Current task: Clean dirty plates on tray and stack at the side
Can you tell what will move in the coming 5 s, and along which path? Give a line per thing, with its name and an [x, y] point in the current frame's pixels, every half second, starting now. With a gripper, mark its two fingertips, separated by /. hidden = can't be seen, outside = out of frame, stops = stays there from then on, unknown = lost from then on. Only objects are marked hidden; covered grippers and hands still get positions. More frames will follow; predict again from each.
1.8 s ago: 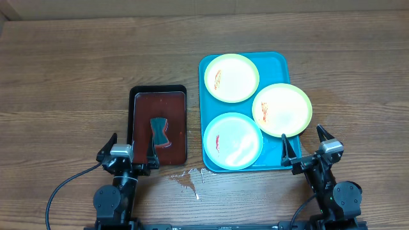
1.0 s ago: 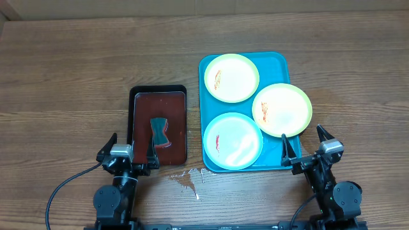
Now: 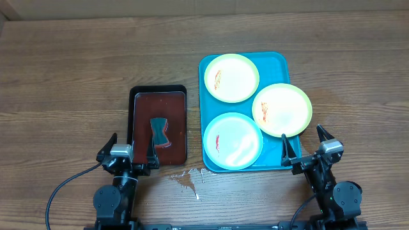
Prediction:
robot's left gripper: [116, 135]/[150, 135] [119, 133]/[152, 134] [106, 119]/[143, 120] [126, 102]/[159, 99] [141, 107]/[170, 104] [134, 110]/[165, 108] [144, 115]/[166, 112] [150, 128]/[167, 124] [158, 133]/[165, 131] [152, 133]/[164, 131] [159, 131]/[159, 131]
robot's right gripper: [284, 136]/[317, 128] [283, 136]/[315, 127] [288, 129]/[322, 118] [277, 103]/[306, 100] [258, 141]/[274, 142] [258, 140]/[266, 141] [262, 141]/[262, 141] stops

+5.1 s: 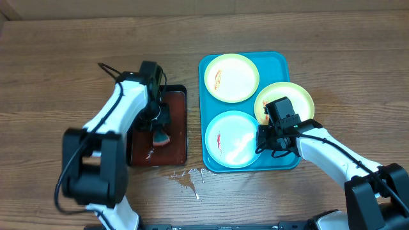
teal and red sponge: [160, 130] [185, 125] [210, 121] [223, 121] [218, 129] [216, 136] [229, 139] [221, 140] [217, 130] [235, 142] [221, 139]
robot's left gripper: [158, 128]/[158, 128] [152, 117]/[152, 117] [186, 107]/[186, 107] [229, 124]/[229, 124] [219, 134]/[219, 134] [209, 134]/[209, 134] [233, 135]/[233, 135] [218, 144]/[218, 144] [213, 127]/[213, 127] [243, 140]/[243, 140] [216, 140]/[217, 140]

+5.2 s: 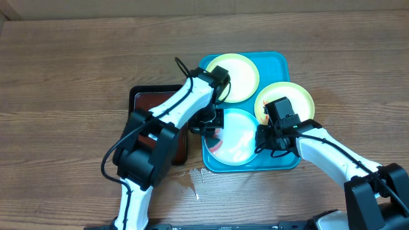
teal and red sponge: [212, 135] [177, 134] [149, 134] [149, 140] stops
light blue plate: [233, 137] [233, 137] [233, 136] [221, 123] [177, 100] [168, 105] [163, 102] [163, 94] [172, 91] [228, 60] [369, 78]
robot's left gripper: [208, 135]/[208, 135] [176, 110]/[176, 110] [144, 137]/[147, 135] [134, 125]/[150, 120] [100, 102]/[122, 89] [97, 108]/[124, 93] [95, 109]/[126, 92] stops
robot's right gripper: [262, 140]/[262, 140] [262, 141]/[262, 141] [263, 143]/[263, 144] [258, 118]/[258, 118] [207, 94]/[207, 94] [195, 108]/[195, 108] [198, 103]/[198, 103] [199, 96]/[199, 96] [198, 99]/[198, 99] [271, 70]/[271, 70] [390, 107]/[390, 108]

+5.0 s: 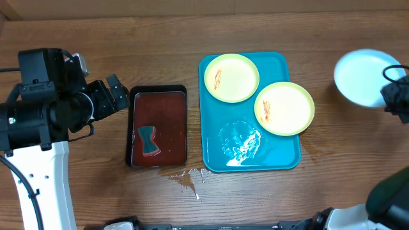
teal and red sponge: [149, 141] [149, 141] [149, 141] [149, 141] [149, 141] [149, 141] [149, 141] [149, 140] [149, 137] [152, 132] [165, 136]
light blue plate: [369, 78] [335, 103] [331, 103] stops
yellow-green plate: [284, 109] [281, 108] [278, 109] [264, 117] [251, 126] [237, 134] stops
robot's left gripper: [94, 109]/[127, 92] [94, 109]/[127, 91] [94, 109]/[127, 91] [93, 109]/[127, 91] [95, 112]/[129, 96] [123, 123]/[152, 114] [137, 134]/[159, 129] [150, 141]/[150, 141] [146, 132]/[146, 132] [152, 132]/[152, 132] [159, 135]/[168, 134]
robot's right gripper: [390, 107]/[390, 108] [351, 126]/[352, 128] [321, 103]/[334, 111] [301, 114]/[302, 115] [290, 120]/[290, 120] [266, 139]/[266, 139] [263, 128]/[275, 131] [265, 126]/[277, 128] [267, 127]/[279, 129] stops

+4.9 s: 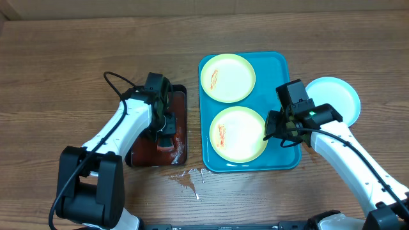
teal and red sponge: [165, 135] [166, 136] [163, 136] [157, 118] [158, 118] [190, 103] [226, 118] [219, 125] [226, 124] [223, 131] [218, 129]
robot's left gripper: [161, 135]/[167, 134] [159, 139]/[169, 138] [162, 137]/[162, 137] [155, 118]/[156, 118] [157, 119]/[157, 119] [195, 103]/[196, 103] [234, 127]/[234, 127] [220, 128]/[221, 128] [226, 125]/[226, 125] [233, 141]/[233, 141] [211, 128]/[211, 129]
robot's right gripper: [267, 128]/[279, 130] [268, 129]/[280, 132] [273, 129]/[287, 132] [273, 127]/[286, 130] [264, 129]/[276, 131] [266, 135]/[267, 136] [265, 136]/[266, 136] stops

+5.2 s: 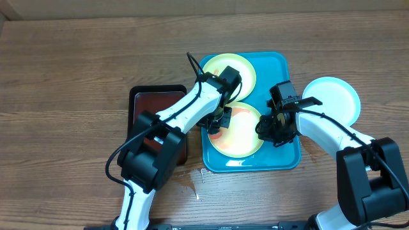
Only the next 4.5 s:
teal and red sponge: [216, 125] [231, 124] [230, 133] [226, 131] [232, 119] [233, 137] [217, 129] [196, 128] [176, 132] [155, 135]
yellow-green plate: [236, 130] [237, 131] [237, 132] [237, 131] [237, 130] [236, 130] [234, 128] [236, 126] [239, 124] [242, 122]
robot's left gripper: [213, 126]/[213, 126] [236, 117]/[236, 117] [242, 142]/[242, 142] [213, 130]/[213, 130] [233, 116]/[233, 116] [242, 146]/[243, 146] [211, 133]/[211, 133] [185, 100]/[186, 100] [147, 125]/[148, 125] [142, 128]/[156, 124]

